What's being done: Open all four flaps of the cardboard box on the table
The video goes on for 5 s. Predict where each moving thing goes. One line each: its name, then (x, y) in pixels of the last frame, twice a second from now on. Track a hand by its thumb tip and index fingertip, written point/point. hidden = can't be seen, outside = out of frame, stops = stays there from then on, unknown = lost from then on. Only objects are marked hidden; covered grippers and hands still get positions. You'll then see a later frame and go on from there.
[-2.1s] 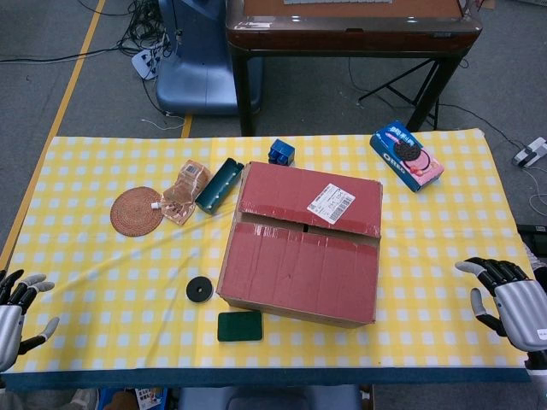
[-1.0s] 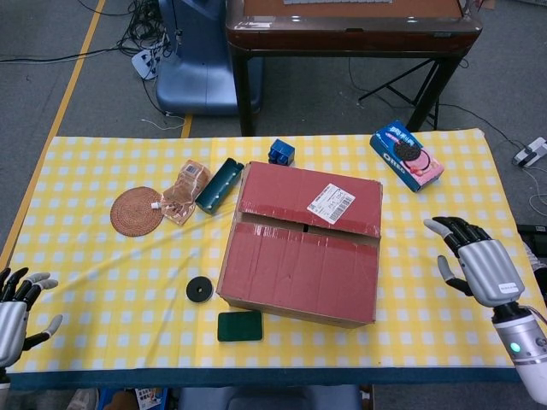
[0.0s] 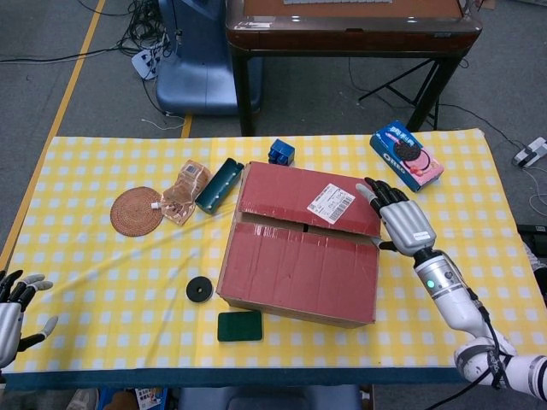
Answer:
left robot hand: (56, 318)/(51, 284) (56, 318)/(50, 284) (50, 319)/(46, 285) (51, 319)/(46, 286) (51, 321)/(46, 288) (46, 323)/(40, 289) (46, 321)/(40, 288) (50, 317)/(45, 284) stops
right robot hand: (372, 238)/(357, 185) (372, 182)/(367, 131) (382, 147)/(385, 96) (384, 173)/(376, 134) (378, 222)/(353, 205) (364, 241)/(343, 233) (364, 244)/(342, 237) (375, 241)/(344, 239) (380, 260)/(342, 259) (395, 285)/(352, 295) (395, 302)/(352, 318)

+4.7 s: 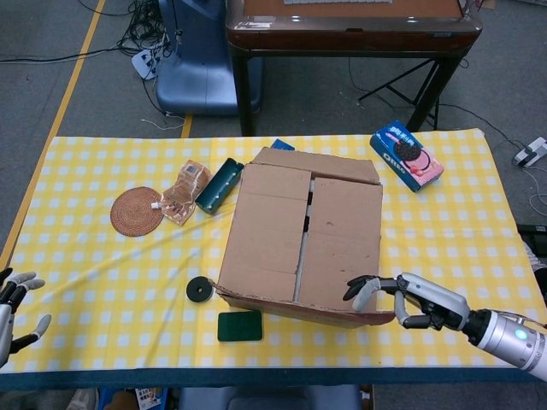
left robot hand: (50, 316)/(44, 283) (47, 316)/(42, 283) (62, 307)/(62, 272) (122, 274)/(133, 244) (209, 292)/(224, 270) (265, 304)/(281, 284) (287, 300)/(301, 281) (297, 297)/(311, 279) (298, 298)/(310, 283) (295, 299)/(307, 282) (282, 297)/(295, 279)
right robot hand: (398, 294)/(356, 308) (393, 307)/(350, 324) (406, 283)/(364, 288) (445, 269)/(415, 256) (464, 265)/(430, 248) (472, 265)/(436, 247) (473, 267)/(436, 250) (475, 271)/(439, 252) (479, 272)/(442, 253) stops

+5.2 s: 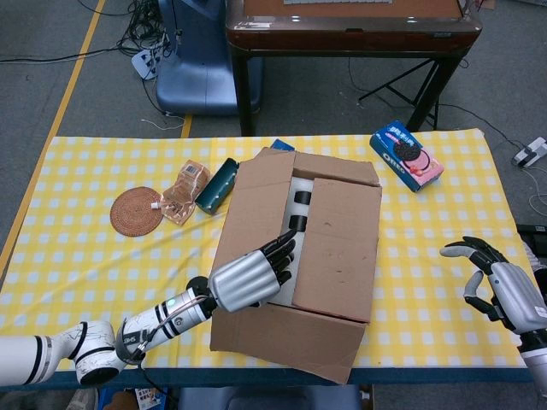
left robot hand: (275, 295)/(288, 277) (252, 284)/(268, 266) (229, 273)/(245, 251) (207, 262)/(223, 236) (191, 244)/(200, 220) (165, 226)/(166, 208) (125, 220)/(122, 204) (96, 246)/(97, 232) (95, 253)/(97, 239) (95, 252)/(97, 239) (93, 249)/(94, 236)
right robot hand: (480, 272)/(441, 252) (474, 271)/(436, 251) (474, 270)/(436, 250) (476, 268)/(437, 249) (475, 267)/(435, 247) (438, 259)/(401, 242) (362, 243)/(332, 235) (302, 235)/(279, 230) (301, 237)/(282, 234) (305, 238)/(289, 236) (316, 231)/(299, 231)

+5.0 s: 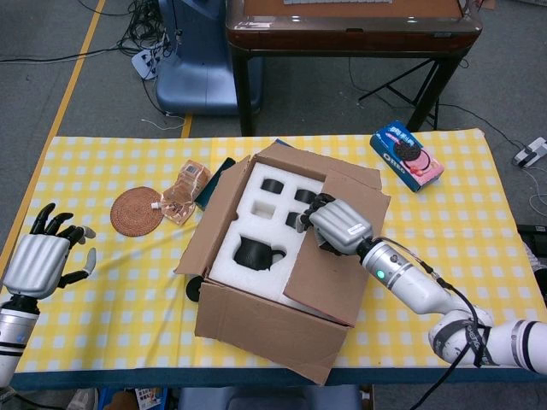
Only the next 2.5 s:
left robot hand: (93, 249)/(94, 236) (94, 246)/(94, 232) (95, 246)/(95, 232) (99, 247)/(100, 234) (97, 248)/(98, 234) (70, 252)/(72, 234)
right robot hand: (316, 231)/(299, 231) (338, 222)/(317, 220) (370, 227)/(344, 224) (434, 243)/(402, 237) (464, 249)/(432, 244) (480, 255)/(457, 229)

